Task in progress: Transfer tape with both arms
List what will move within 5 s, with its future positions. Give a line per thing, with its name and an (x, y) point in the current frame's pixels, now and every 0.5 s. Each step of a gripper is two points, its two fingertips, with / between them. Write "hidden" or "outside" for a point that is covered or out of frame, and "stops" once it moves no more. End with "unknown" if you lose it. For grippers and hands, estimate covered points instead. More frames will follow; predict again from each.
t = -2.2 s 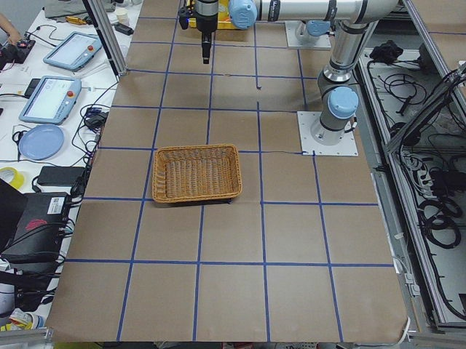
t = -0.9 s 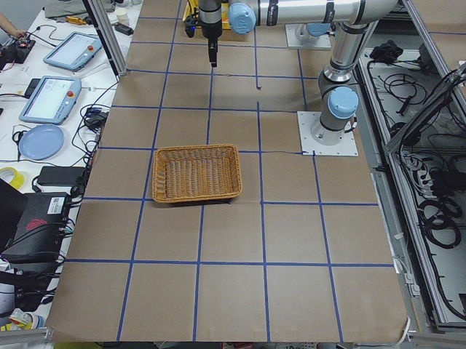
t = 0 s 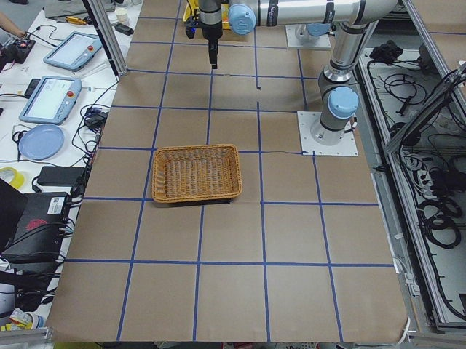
yellow tape roll: hidden hidden hidden hidden hidden hidden hidden hidden hidden (218, 47) (222, 58)
robot's right gripper: outside outside outside outside (211, 10)/(219, 2) (210, 17)/(219, 9) (214, 16)/(217, 13) (211, 4)/(213, 3) (204, 9)/(206, 7) (207, 43)/(210, 41) (217, 71)/(220, 69)

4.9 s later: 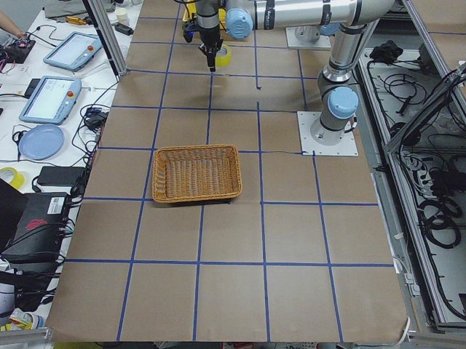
yellow tape roll: (221, 55) (226, 71) (230, 82) (230, 82) (230, 82) (230, 82) (230, 82) (229, 83) (221, 96) (214, 115) (210, 146)
robot's left gripper: (213, 71)/(213, 56) (213, 72)/(213, 57) (213, 72)/(213, 57) (218, 72)/(218, 57) (229, 75)/(230, 60) (234, 86)/(235, 72) (231, 93)/(232, 80) (230, 91)/(230, 87) (219, 98)/(219, 94) (210, 127)/(212, 124) (209, 164)/(210, 160)
robot's right gripper: (215, 67)/(218, 66) (222, 84)/(227, 81) (214, 73)/(227, 67) (202, 32)/(213, 25) (205, 8)/outside (206, 0)/outside outside outside outside outside outside

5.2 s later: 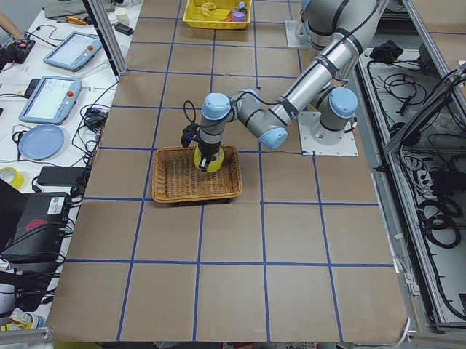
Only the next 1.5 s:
yellow tape roll: (209, 159) (203, 167) (197, 175) (194, 180)
robot's left gripper: (204, 171)/(205, 167) (193, 175)/(196, 166) (190, 148)/(195, 132) (202, 95)/(203, 79)

